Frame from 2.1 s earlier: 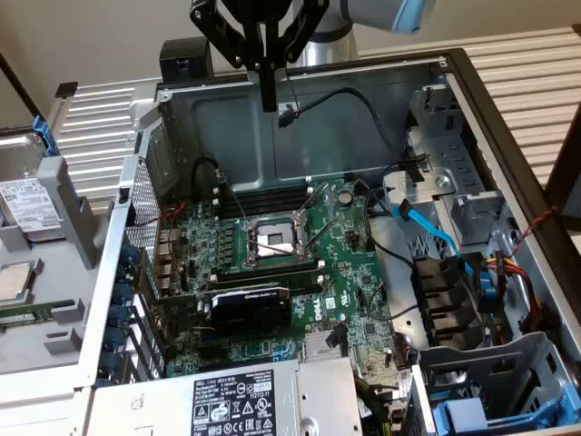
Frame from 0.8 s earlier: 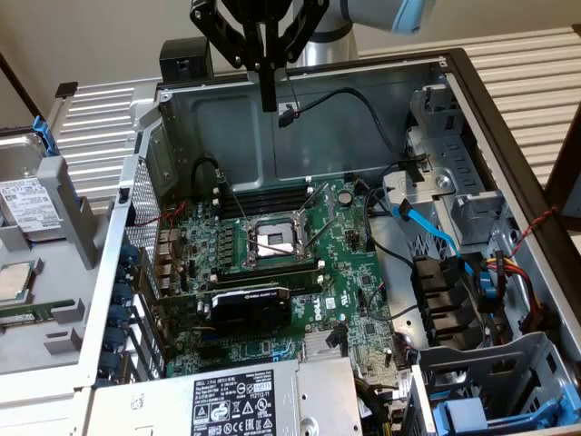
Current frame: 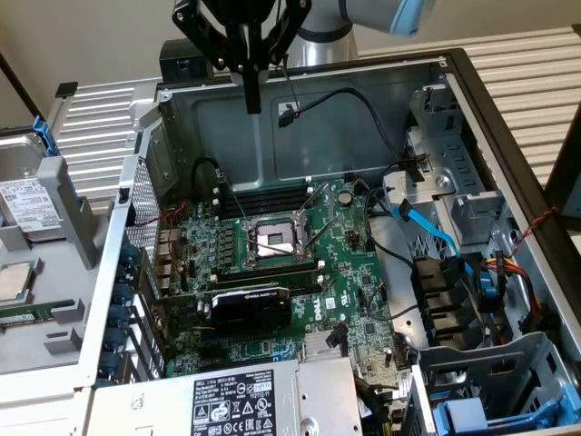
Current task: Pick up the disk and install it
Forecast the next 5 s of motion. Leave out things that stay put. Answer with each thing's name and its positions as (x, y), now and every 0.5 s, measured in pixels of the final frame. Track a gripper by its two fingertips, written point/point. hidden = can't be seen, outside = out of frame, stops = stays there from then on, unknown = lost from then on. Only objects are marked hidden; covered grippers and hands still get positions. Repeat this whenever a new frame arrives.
black robot gripper: (251, 114)/(258, 113) (229, 116)/(236, 115) (208, 118)/(215, 117) (186, 121)/(194, 120) (165, 123)/(172, 122) (143, 126)/(150, 125) (121, 128)/(128, 128) (99, 131)/(106, 130) (79, 134)/(86, 133) (70, 135)/(77, 134) (61, 136)/(68, 135)

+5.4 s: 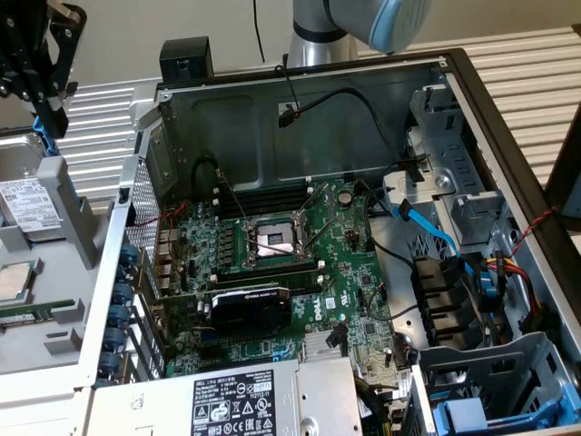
black robot gripper: (54, 137)/(61, 136) (51, 133)/(58, 132) (45, 127)/(53, 126) (39, 121)/(46, 120) (31, 118)/(38, 117) (24, 112)/(31, 112) (18, 106)/(25, 106) (11, 101)/(19, 100) (5, 98)/(12, 96) (0, 94)/(5, 93) outside

